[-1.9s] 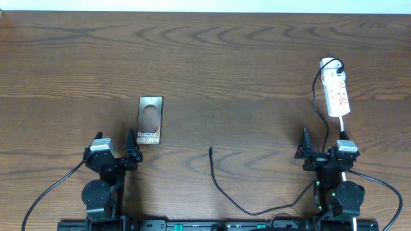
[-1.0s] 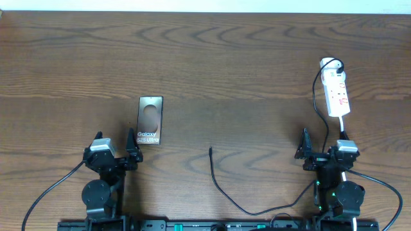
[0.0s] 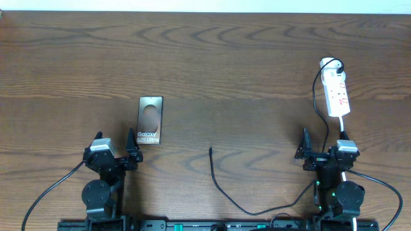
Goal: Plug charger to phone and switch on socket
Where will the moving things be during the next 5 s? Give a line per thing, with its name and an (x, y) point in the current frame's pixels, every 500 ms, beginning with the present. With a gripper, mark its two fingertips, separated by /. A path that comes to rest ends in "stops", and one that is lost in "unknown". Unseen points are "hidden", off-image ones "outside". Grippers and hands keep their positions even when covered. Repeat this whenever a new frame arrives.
robot's left gripper: (102, 133)/(131, 131) (102, 133)/(131, 131) (102, 133)/(131, 130) (97, 114)/(129, 113) (104, 105)/(133, 101) (117, 108)/(129, 106) (116, 113)/(149, 110) (129, 126)/(159, 123) (130, 114)/(161, 113) (131, 113)/(162, 113) (134, 113)/(164, 114)

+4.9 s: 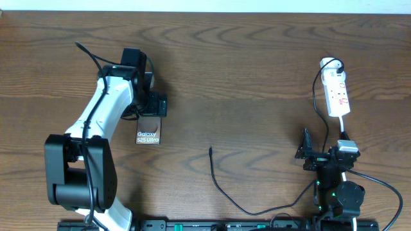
robot's left gripper: (133, 113)/(163, 114) (135, 111)/(165, 113) (137, 115)/(166, 117) (133, 114)/(162, 115) (134, 114)/(163, 115) (135, 117)/(163, 118) (134, 119)/(163, 120) stops

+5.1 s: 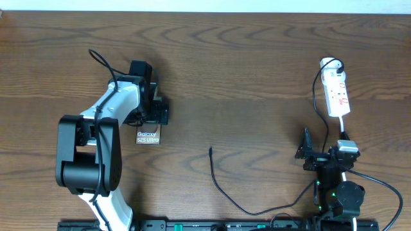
Galaxy S25 Ultra phone: (150, 120) (150, 120) (150, 120) (149, 120) (149, 120) (148, 120) (148, 113) (163, 103) (189, 96) (203, 91) (204, 89)
robot's left gripper: (135, 121)/(163, 123) (135, 122)/(163, 123) (135, 121)/(163, 123) (136, 122)/(162, 123) (137, 122)/(161, 123) (139, 122)/(160, 123) (138, 123)/(159, 124) (144, 102)/(166, 102) (189, 102)/(202, 90) (202, 101)/(206, 75) (203, 99)/(206, 72)

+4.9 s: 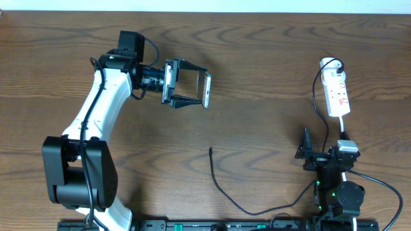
Galaxy S25 Ultra phone: (204, 89) (204, 89) (204, 89) (204, 88) (204, 87) (202, 86) (187, 89) (172, 99) (170, 101) stops
robot's left gripper: (203, 99)/(206, 72) (203, 99)/(206, 72) (203, 99)/(206, 72) (203, 99)/(206, 72) (203, 99)/(206, 72) (201, 94)/(206, 69) (182, 101)/(193, 81) (165, 110)/(180, 92) stops
robot's right gripper: (306, 130)/(341, 133) (306, 130)/(341, 133) (306, 130)/(341, 133) (306, 130)/(341, 133) (306, 130)/(341, 133) (306, 130)/(341, 133) (306, 130)/(341, 133) (306, 129)/(341, 132) (304, 125)/(332, 126) (275, 91)/(291, 88) (238, 91)/(245, 100)

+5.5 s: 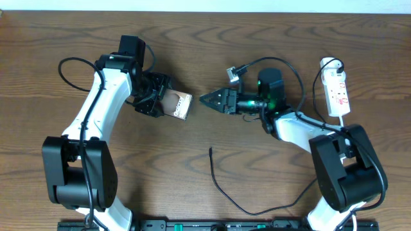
Galaxy S25 Ultra phone: (167, 103) (187, 103) (194, 103) (203, 94) (218, 75) (220, 63) (212, 58) (205, 54) (196, 60) (192, 64) (191, 64)
robot's left gripper: (163, 112)/(171, 90) (179, 113)/(187, 90) (188, 112)/(195, 90) (188, 113)/(200, 86) (198, 103)/(210, 75) (199, 79)/(206, 53) (191, 64)/(200, 39) (188, 61)/(197, 36) (187, 60)/(197, 38) (187, 57)/(195, 41) (183, 55)/(191, 40)
robot's right gripper: (200, 99)/(209, 102) (184, 103)/(195, 108) (191, 105)/(191, 105) (196, 101)/(196, 101) (224, 79)/(224, 79) (223, 58)/(223, 59) (211, 58)/(211, 58) (200, 58)/(200, 58) (194, 61)/(194, 62) (191, 63)/(190, 63) (188, 66)/(188, 66)

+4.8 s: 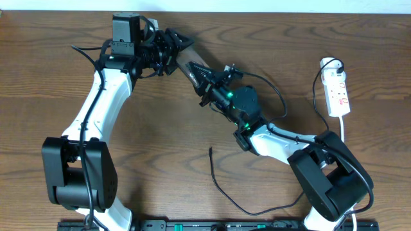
Galaxy S25 Ultra phone: (192, 64) (189, 64) (186, 63) (180, 61) (147, 61) (119, 64) stops
robot's left gripper: (185, 56)/(193, 40) (182, 55)/(190, 39) (185, 47)/(186, 45) (177, 46)/(178, 44) (147, 42)/(148, 41) (121, 41)/(121, 41) stops
robot's right gripper: (189, 65)/(189, 66) (188, 66)/(188, 66) (188, 66)/(188, 66) (192, 56)/(183, 75) (193, 57)/(191, 73) (188, 75)/(202, 90) (202, 127)/(231, 129) (191, 139)/(221, 139) (187, 147)/(217, 149) (195, 157)/(218, 159) (197, 155)/(217, 157)

